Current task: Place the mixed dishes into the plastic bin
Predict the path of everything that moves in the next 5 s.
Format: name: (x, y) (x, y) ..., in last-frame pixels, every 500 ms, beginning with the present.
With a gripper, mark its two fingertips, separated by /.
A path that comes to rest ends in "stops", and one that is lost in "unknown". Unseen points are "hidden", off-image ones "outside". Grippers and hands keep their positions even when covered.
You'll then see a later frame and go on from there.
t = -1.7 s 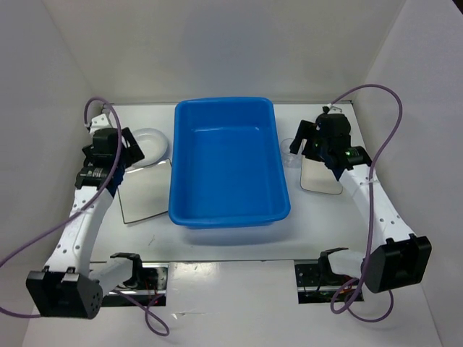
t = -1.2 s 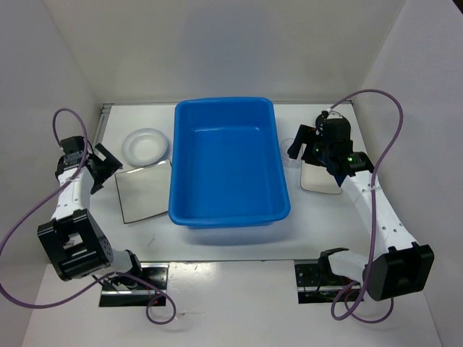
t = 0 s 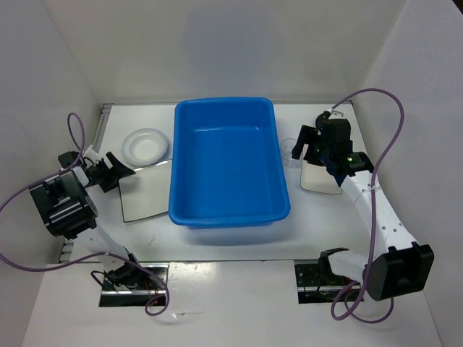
square white plate with black rim: (148, 191) (153, 193) (155, 195) (157, 196) (156, 197) (156, 194) (144, 186) (138, 181) (138, 151) (137, 121) (190, 136)
robot's left gripper: (124, 183)/(135, 173) (136, 180)/(141, 172) (139, 182)/(142, 174) (140, 184)/(143, 175) (144, 186)/(146, 182) (149, 182)/(149, 182) (132, 173)/(133, 172) (124, 166)/(125, 166) (94, 130)/(95, 130) (119, 103)/(120, 102) (196, 122)/(197, 122)
robot's right gripper: (293, 151)/(316, 156) (291, 153)/(312, 158) (280, 160)/(300, 165) (277, 164)/(281, 165) (275, 161)/(279, 162) (275, 160)/(280, 161) (274, 160)/(278, 161) (273, 161)/(277, 162) (273, 162)/(277, 163) (269, 164)/(283, 168) (277, 151)/(298, 157)

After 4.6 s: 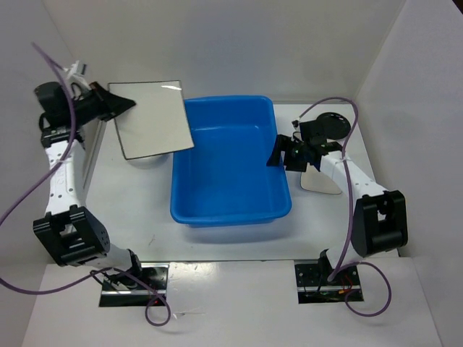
square white plate with black rim: (150, 119) (200, 140) (229, 155) (238, 161) (241, 162) (239, 162) (236, 163) (235, 165) stops
robot's left gripper: (133, 102)/(134, 101) (200, 126)/(201, 125) (216, 144)/(217, 143) (225, 149)/(226, 149) (224, 151)/(226, 150) (219, 154)/(225, 151) (206, 156)/(213, 154) (196, 157)/(205, 155) (198, 118)/(210, 116) (197, 132)/(210, 131) (185, 138)/(200, 137)
robot's right gripper: (267, 164)/(285, 168) (278, 149)/(300, 155) (284, 147)/(306, 153) (285, 152)/(307, 158) (285, 156)/(307, 163) (285, 158)/(307, 164) (286, 158)/(309, 164) (285, 158)/(308, 164) (290, 150)/(313, 157) (322, 160)/(343, 173) (324, 171)/(345, 183)

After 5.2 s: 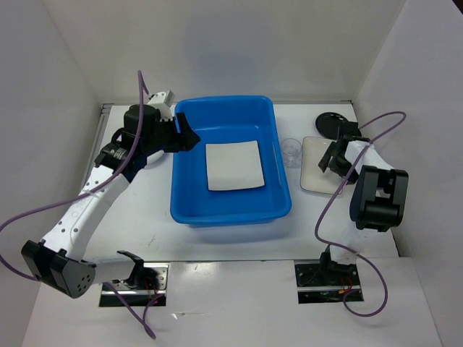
rounded rectangular cream plate: (321, 166) (319, 165) (317, 165) (315, 165) (315, 164) (310, 160) (309, 159) (309, 159) (307, 157) (306, 155) (312, 158)
clear plastic cup: (291, 152) (290, 152) (290, 152) (289, 151) (289, 151) (284, 148) (282, 147) (282, 147) (281, 143) (280, 135) (279, 133)
robot's right gripper: (326, 172)/(347, 183) (324, 174)/(344, 185) (312, 172)/(330, 184) (315, 168)/(330, 182) (315, 163)/(326, 177) (312, 161)/(319, 174) (313, 164)/(318, 174) (320, 161)/(325, 171) (317, 160)/(320, 164) (315, 162)/(315, 162) (326, 165)/(326, 165)

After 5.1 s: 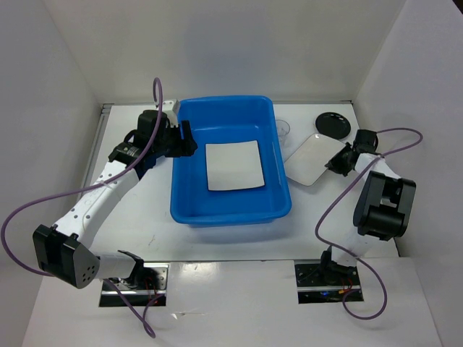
rounded rectangular cream plate: (314, 160) (320, 150) (301, 112) (267, 120) (240, 152) (237, 158) (236, 159) (234, 161) stops
robot's left gripper: (180, 146)/(197, 145) (180, 146)/(197, 145) (179, 148)/(196, 148) (173, 146)/(190, 145) (171, 151)/(188, 150) (171, 153)/(188, 151) (171, 152)/(188, 150) (169, 152)/(186, 150) (157, 149)/(179, 144) (120, 155)/(135, 144) (117, 168)/(129, 156)
robot's right gripper: (327, 165)/(327, 165) (337, 157)/(337, 157) (346, 107)/(346, 107) (260, 134)/(260, 134) (254, 149)/(255, 149) (252, 152)/(252, 152) (251, 154)/(252, 154) (251, 159)/(253, 159) (247, 162)/(259, 161) (259, 134)/(276, 134) (274, 137)/(293, 138)

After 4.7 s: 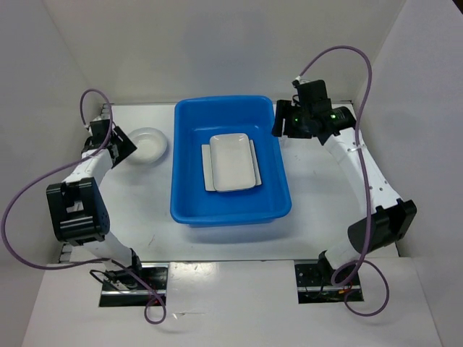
round white plate: (145, 147) (145, 147) (145, 146) (143, 145) (140, 143) (172, 128) (223, 117) (227, 152) (233, 164) (232, 165) (228, 167)
robot's left gripper: (120, 160)/(133, 149) (120, 172)/(130, 159) (131, 163)/(135, 157) (129, 159)/(130, 156) (124, 148)/(124, 148) (115, 106)/(115, 106) (197, 109)/(197, 109) (208, 145)/(208, 145) (215, 157)/(215, 157) (212, 160)/(214, 158) (201, 163)/(216, 155)
robot's right gripper: (272, 133)/(290, 134) (274, 137)/(293, 138) (274, 138)/(293, 139) (275, 139)/(294, 141) (274, 141)/(292, 143) (270, 143)/(288, 145) (269, 148)/(286, 149) (272, 146)/(290, 147) (274, 146)/(292, 147) (275, 146)/(294, 147) (280, 144)/(299, 146)

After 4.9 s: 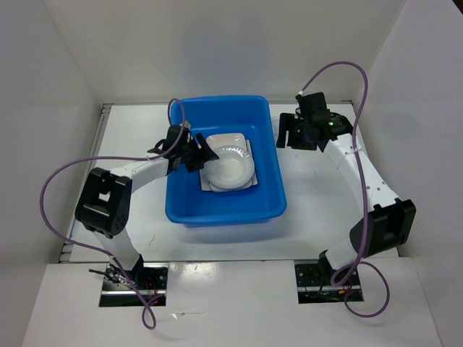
small round black plate: hidden hidden (333, 126) (333, 126) (333, 126) (333, 126) (333, 126) (333, 126) (332, 126) (318, 130) (282, 142)
robot's left gripper: (204, 165)/(217, 157) (184, 127)/(202, 118) (183, 124)/(201, 117) (181, 136)/(200, 130) (181, 141)/(201, 136) (181, 144)/(201, 139) (184, 147)/(203, 142) (185, 148)/(205, 143) (188, 147)/(206, 142) (188, 150)/(206, 144) (185, 152)/(203, 147)
robot's right gripper: (278, 145)/(298, 147) (312, 138)/(329, 148) (326, 135)/(337, 148) (320, 139)/(325, 153) (321, 132)/(321, 148) (327, 131)/(324, 146) (329, 126)/(326, 141) (329, 132)/(329, 134) (330, 141)/(330, 141) (329, 129)/(329, 129) (281, 119)/(281, 119)

